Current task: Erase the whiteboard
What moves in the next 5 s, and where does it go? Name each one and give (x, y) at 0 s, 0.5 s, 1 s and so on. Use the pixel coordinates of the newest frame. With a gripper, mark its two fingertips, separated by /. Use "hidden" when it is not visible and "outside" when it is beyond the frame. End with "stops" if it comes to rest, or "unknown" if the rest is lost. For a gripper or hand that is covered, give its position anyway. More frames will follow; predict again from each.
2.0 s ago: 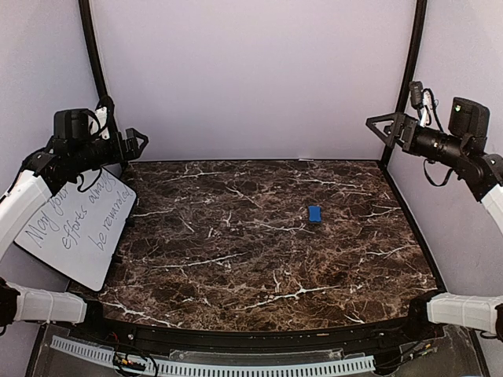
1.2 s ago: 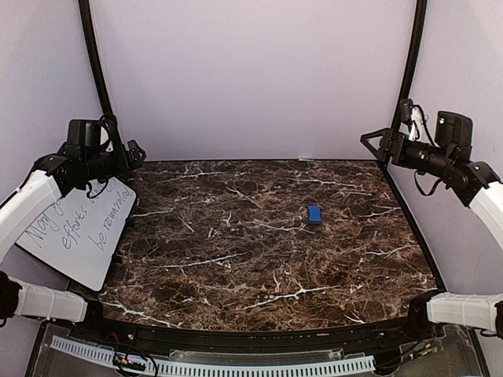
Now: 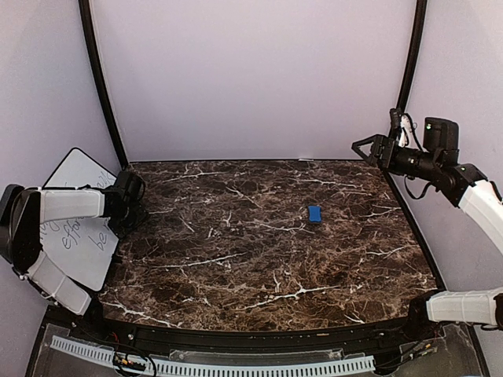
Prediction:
whiteboard with handwriting: (80, 218) (80, 218) (80, 218) (80, 218) (80, 218) (80, 218) (84, 215) (113, 199) (165, 180) (191, 173) (191, 173)
robot's left gripper: (124, 232)/(141, 217) (124, 232)/(137, 219) (128, 230)/(138, 220) (128, 229)/(137, 221) (129, 229)/(136, 222) (130, 227)/(133, 224) (131, 228)/(135, 224) (159, 223)/(163, 220) (212, 218)/(216, 217) (228, 218)/(238, 215) (231, 223)/(256, 218)

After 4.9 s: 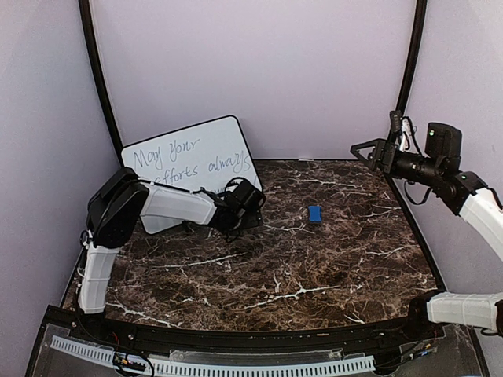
whiteboard with handwriting: (191, 173) (191, 173) (191, 173) (191, 173) (191, 173) (191, 173) (191, 173) (202, 188) (211, 200) (214, 207) (215, 210)
robot's left gripper: (232, 222)/(256, 217) (206, 184)/(238, 178) (125, 148)/(155, 136) (101, 161)/(128, 146) (100, 170)/(125, 154) (97, 169)/(121, 152) (96, 171)/(121, 154) (100, 167)/(124, 150) (122, 155)/(141, 141) (146, 151)/(159, 138) (168, 157)/(179, 146)
robot's right gripper: (351, 149)/(367, 155) (305, 169)/(326, 170) (225, 204)/(249, 193) (217, 212)/(237, 201) (223, 221)/(238, 213) (223, 214)/(231, 210) (228, 213)/(229, 213) (246, 228)/(248, 227) (259, 240)/(261, 238) (264, 244)/(266, 243) (263, 244)/(278, 228)

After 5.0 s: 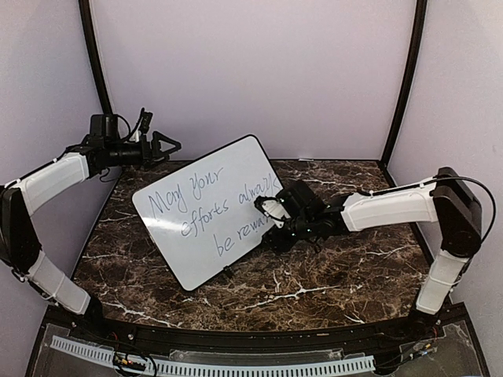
robot's right gripper: (263, 243)/(279, 227) (296, 203)/(317, 195) (304, 207)/(323, 206) (307, 208)/(323, 208) (306, 207)/(322, 207) (305, 207)/(323, 207) (305, 208)/(322, 207) (306, 209)/(323, 209) (308, 211)/(322, 211) stops

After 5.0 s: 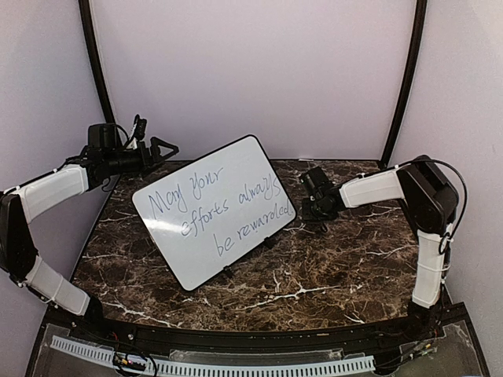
blue eraser: hidden hidden (311, 171) (296, 161) (267, 166) (260, 171) (254, 175) stops
robot's left gripper: (164, 161)/(177, 150) (164, 161)/(177, 150) (164, 161)/(177, 150) (159, 156)/(173, 148) (174, 166)/(184, 160) (181, 164)/(186, 161) (182, 167)/(188, 163) (183, 167)/(187, 164) (182, 168)/(187, 165) stops
robot's right gripper: (309, 211)/(319, 211) (311, 211)/(318, 211) (309, 169)/(316, 168) (290, 159)/(296, 157) (261, 165)/(266, 161) (252, 172)/(257, 168) (250, 174)/(255, 169) stops

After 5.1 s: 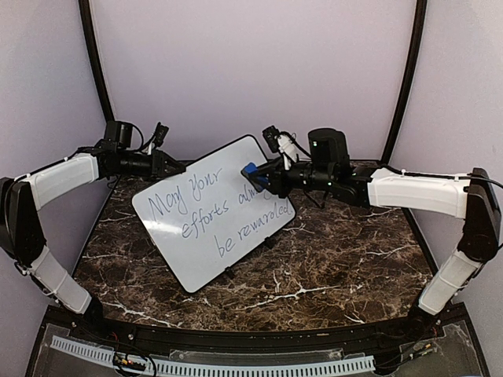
blue eraser: (254, 177) (241, 180) (185, 200) (166, 204) (168, 213) (168, 211) (166, 205) (170, 218) (182, 235) (169, 225) (162, 215)
robot's right gripper: (250, 176)/(255, 172) (236, 180)/(241, 174) (181, 200)/(187, 194) (162, 202)/(168, 195) (161, 207)/(166, 201) (171, 208)/(176, 201) (161, 205)/(167, 198) (165, 218)/(170, 212) (180, 233)/(185, 227) (168, 223)/(173, 216) (159, 211)/(165, 205)

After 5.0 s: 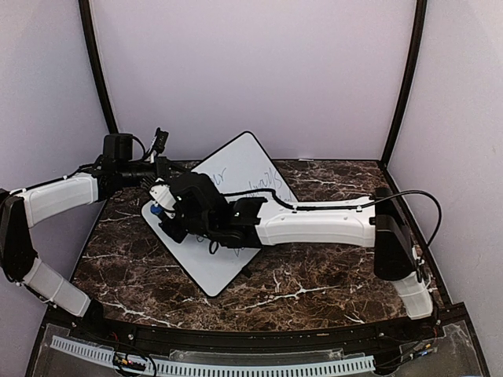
blue eraser: (161, 214) (176, 231) (175, 229) (180, 232) (182, 228) (184, 225) (178, 214) (175, 206) (190, 221) stops
robot's right gripper: (160, 213)/(166, 206) (179, 236)/(183, 229) (169, 219)/(174, 212) (183, 236)/(187, 229) (159, 216)/(163, 209) (172, 222)/(176, 216) (178, 214)/(183, 208) (170, 203)/(175, 197) (190, 222)/(194, 216) (186, 219)/(191, 213) (177, 210)/(182, 204)

